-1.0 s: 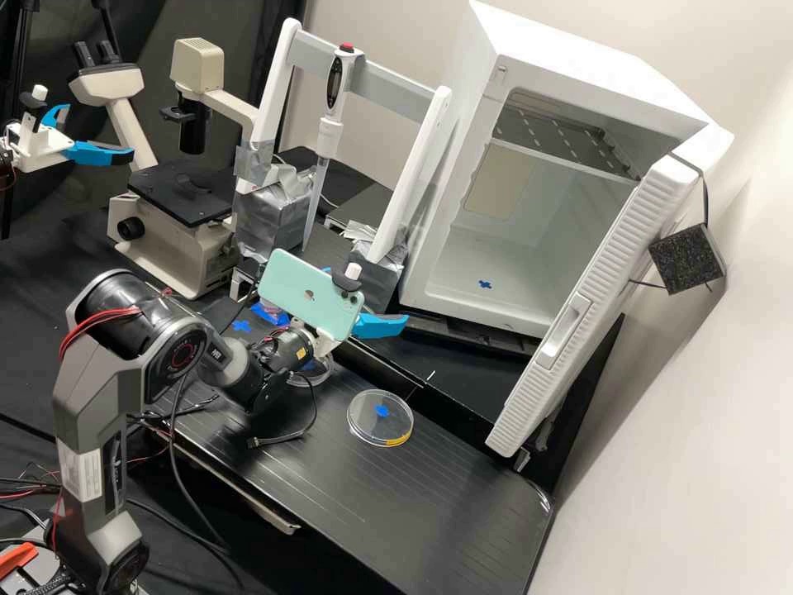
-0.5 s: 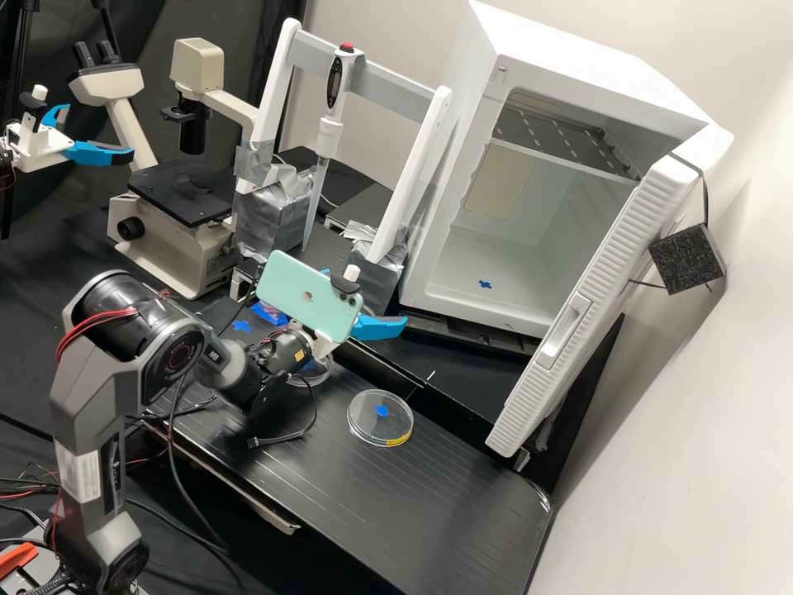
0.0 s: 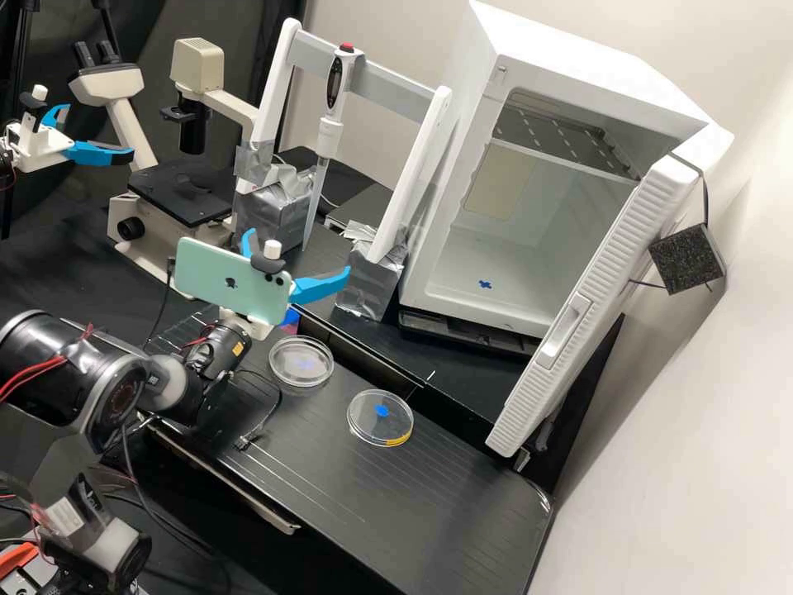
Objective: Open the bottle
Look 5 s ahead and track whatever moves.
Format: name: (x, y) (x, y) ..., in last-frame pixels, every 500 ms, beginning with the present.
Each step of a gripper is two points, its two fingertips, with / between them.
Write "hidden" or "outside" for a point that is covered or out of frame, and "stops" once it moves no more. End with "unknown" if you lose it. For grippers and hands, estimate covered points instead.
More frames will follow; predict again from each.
robot's right gripper: (353, 274)/(255, 233) (327, 292)/(232, 258) (303, 275)/(291, 270) (304, 278)/(291, 273) (302, 276)/(290, 271) (299, 276)/(286, 271) (296, 275)/(283, 270) (296, 274)/(283, 270) (297, 262)/(283, 257) (300, 264)/(286, 259) (258, 285)/(243, 280)

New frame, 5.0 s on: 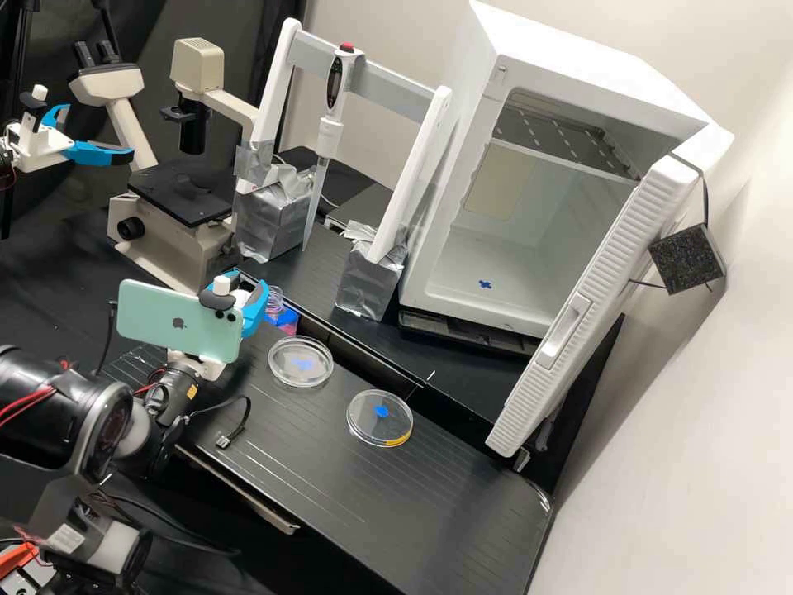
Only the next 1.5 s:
robot's right gripper: (258, 285)/(243, 280) (301, 321)/(199, 289) (302, 314)/(198, 281) (334, 304)/(229, 258)

